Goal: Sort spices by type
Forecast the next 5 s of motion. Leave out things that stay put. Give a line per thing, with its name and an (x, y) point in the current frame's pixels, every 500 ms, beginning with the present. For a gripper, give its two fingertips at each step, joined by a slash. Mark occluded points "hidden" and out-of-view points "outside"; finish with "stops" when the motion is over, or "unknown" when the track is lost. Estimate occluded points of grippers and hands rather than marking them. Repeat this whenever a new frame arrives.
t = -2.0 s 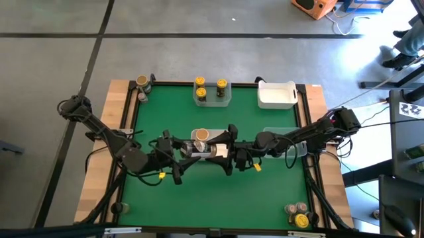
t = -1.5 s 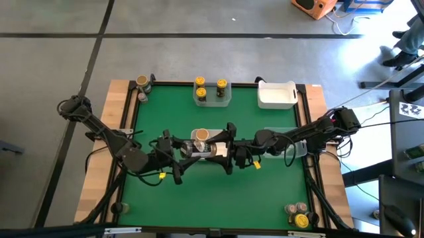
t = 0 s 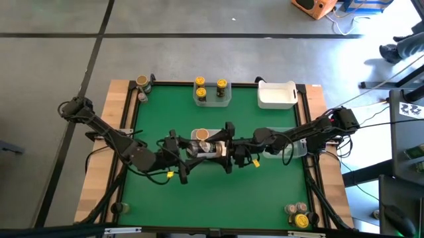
spice jar with tan lid: (205, 149) (205, 145) (210, 136) (219, 124) (221, 128) (219, 136) stops
robot's left gripper: (202, 141)/(206, 155) (201, 139)/(207, 155) (178, 125)/(186, 140) (170, 122)/(180, 136) (171, 121)/(181, 136) (172, 112)/(183, 124) (172, 110)/(184, 123) (173, 109)/(185, 121) (174, 109)/(185, 122) (176, 111)/(187, 123) (172, 97)/(184, 107)
robot's right gripper: (205, 159)/(205, 142) (204, 154)/(205, 139) (205, 136)/(210, 123) (221, 131)/(222, 117) (226, 137)/(227, 124) (225, 145)/(227, 134) (223, 144)/(226, 133) (224, 144)/(227, 132) (225, 143)/(228, 129) (232, 139)/(235, 123) (229, 124)/(232, 109)

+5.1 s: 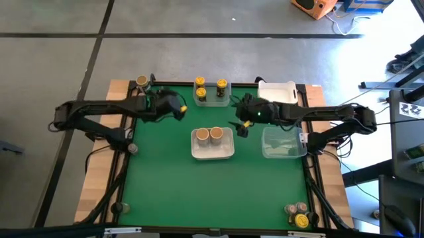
spice jar with tan lid: (144, 85) (144, 85) (144, 85) (144, 85) (144, 85) (146, 86) (148, 89) (151, 91) stops
robot's left gripper: (168, 93)/(181, 102) (153, 73)/(167, 80) (143, 70)/(157, 77) (138, 76)/(151, 82) (136, 75)/(149, 80) (137, 76)/(149, 82) (139, 78)/(151, 85) (146, 82)/(157, 91) (147, 81)/(158, 90) (146, 81)/(157, 90) (145, 86)/(156, 94)
robot's right gripper: (228, 121)/(232, 106) (229, 103)/(234, 89) (230, 102)/(235, 87) (232, 105)/(236, 90) stops

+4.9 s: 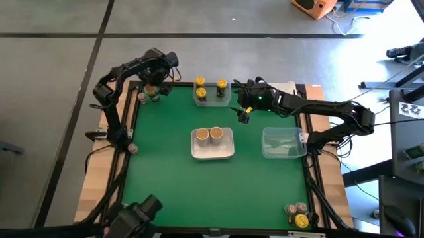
spice jar with tan lid: (153, 93) (154, 93) (154, 93) (163, 97) (172, 101) (185, 123) (198, 144) (208, 154) (207, 152) hidden hidden
robot's left gripper: (146, 85)/(157, 93) (147, 91)/(158, 98) (149, 92)/(158, 99) (153, 91)/(161, 98) (166, 98)/(173, 107) (180, 115)/(183, 126) (195, 135)/(197, 147) (207, 151)/(207, 164) (207, 139)/(209, 150) (206, 141)/(207, 152) (208, 142)/(208, 153)

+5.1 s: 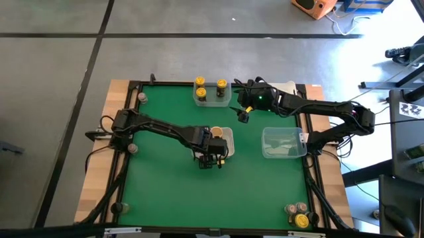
robot's left gripper: (209, 142)/(210, 154) (211, 142)/(213, 154) (209, 140)/(211, 153) (209, 140)/(210, 152) (200, 135)/(203, 148) (175, 129)/(179, 143) (166, 132)/(171, 145) (176, 139)/(180, 152) (175, 158)/(178, 172) (169, 182)/(171, 196) (146, 202)/(150, 216)
robot's right gripper: (230, 107)/(234, 92) (230, 107)/(234, 92) (230, 107)/(234, 92) (230, 107)/(234, 92) (230, 107)/(234, 93) (230, 107)/(234, 93) (230, 107)/(234, 93) (226, 107)/(230, 92) (220, 116)/(222, 100) (218, 126)/(219, 109) (217, 128)/(218, 111)

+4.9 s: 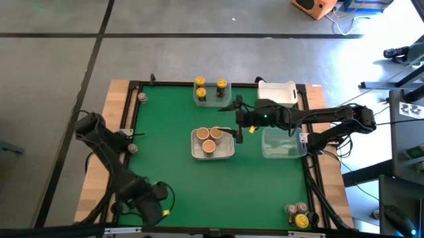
robot's left gripper: (151, 199)/(154, 213) (128, 204)/(130, 219) (117, 204)/(119, 219) (118, 201)/(119, 216) (118, 203)/(124, 217) (129, 207)/(139, 217) (124, 210)/(136, 217) (122, 207)/(133, 214) (127, 210)/(134, 216) (150, 203)/(153, 208) (186, 183)/(187, 189)
robot's right gripper: (218, 128)/(218, 111) (217, 130)/(217, 114) (217, 131)/(217, 114) (217, 131)/(218, 114) (217, 131)/(217, 114) (217, 131)/(218, 114) (217, 130)/(218, 114) (217, 130)/(218, 114) (217, 130)/(218, 114) (217, 130)/(217, 114) (220, 142)/(218, 126)

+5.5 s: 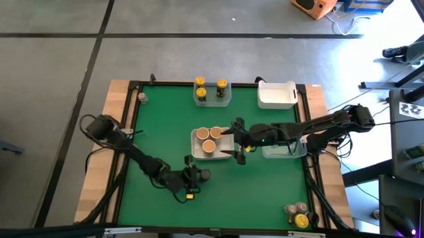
spice jar with black lid: (205, 175) (207, 175) (206, 175) (206, 175) (206, 175) (206, 174) (212, 169) (240, 149) (267, 130) (270, 114) (272, 104)
robot's left gripper: (208, 173)/(208, 179) (210, 170)/(211, 178) (210, 168)/(211, 181) (195, 170)/(196, 183) (188, 170)/(190, 182) stops
robot's right gripper: (221, 151)/(221, 135) (223, 169)/(222, 153) (223, 170)/(222, 154) (212, 173)/(211, 157) (204, 179)/(202, 163) (204, 181)/(202, 165) (205, 181)/(204, 171) (230, 159)/(232, 148) (258, 131)/(264, 123) (269, 112)/(277, 106) (264, 94)/(272, 89)

